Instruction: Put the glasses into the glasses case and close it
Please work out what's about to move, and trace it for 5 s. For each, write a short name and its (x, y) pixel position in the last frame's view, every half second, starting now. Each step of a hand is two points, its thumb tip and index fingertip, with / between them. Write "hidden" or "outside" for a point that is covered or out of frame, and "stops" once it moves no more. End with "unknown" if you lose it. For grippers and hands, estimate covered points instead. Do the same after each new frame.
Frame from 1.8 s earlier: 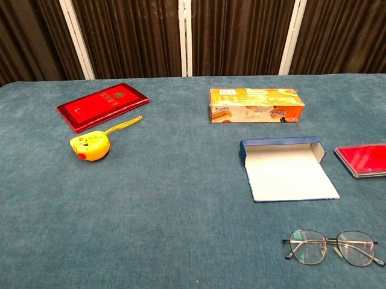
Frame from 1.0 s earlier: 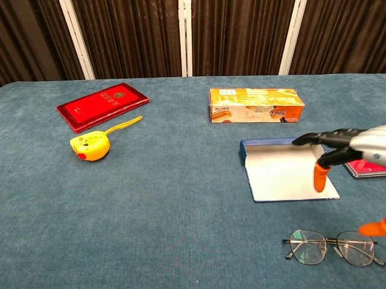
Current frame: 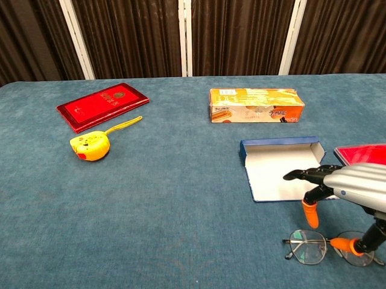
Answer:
thin-framed eyeglasses: (334, 247) (334, 247) (331, 247) (319, 217) (299, 174) (289, 157) (286, 156) (286, 158) (286, 157) (285, 153) (285, 151)
robot hand: (331, 242)/(315, 228) (333, 247)/(321, 236) (329, 244)/(325, 237) (319, 214)/(318, 210) (300, 173)/(300, 169) (289, 155)/(289, 152) (288, 154)/(277, 136) (291, 162)/(261, 111) (288, 162)/(259, 112) (288, 153)/(262, 103) (303, 162)/(268, 107)

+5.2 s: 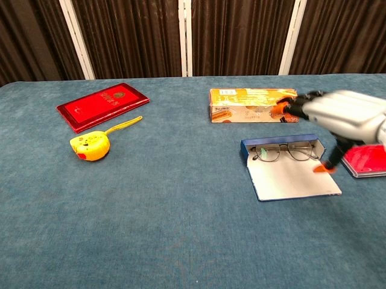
thin-framed eyeglasses: (285, 151) (285, 151) (285, 151) (285, 151) (284, 151) (284, 150) (281, 144) (277, 138) (274, 134) (281, 150) (298, 192)
blue glasses case: (289, 166) (289, 166) (289, 166) (289, 166) (289, 166) (288, 164) (284, 155) (279, 145) (276, 137) (283, 153) (303, 191)
robot hand: (314, 170)/(272, 113) (314, 191)/(269, 136) (303, 197)/(263, 154) (301, 200)/(262, 159) (299, 202)/(264, 163) (299, 199)/(270, 167) (294, 185)/(272, 163) (290, 168)/(273, 150) (284, 152)/(275, 141) (295, 160)/(291, 154) (323, 186)/(316, 182)

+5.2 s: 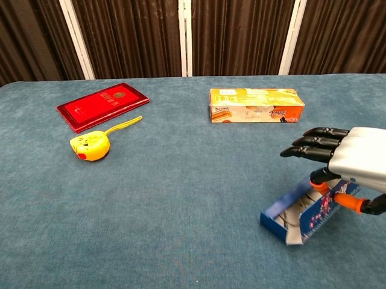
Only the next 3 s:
thin-framed eyeglasses: (305, 208) (299, 216) hidden hidden hidden hidden hidden
blue glasses case: (311, 206) (301, 212) (300, 213) (300, 213) (300, 213) (300, 213) (299, 208)
robot hand: (335, 197)/(326, 193) (318, 197)/(308, 193) (330, 210)/(253, 161) (361, 210)/(277, 154) (344, 234)/(261, 190) (324, 230)/(258, 197) (311, 219)/(270, 198)

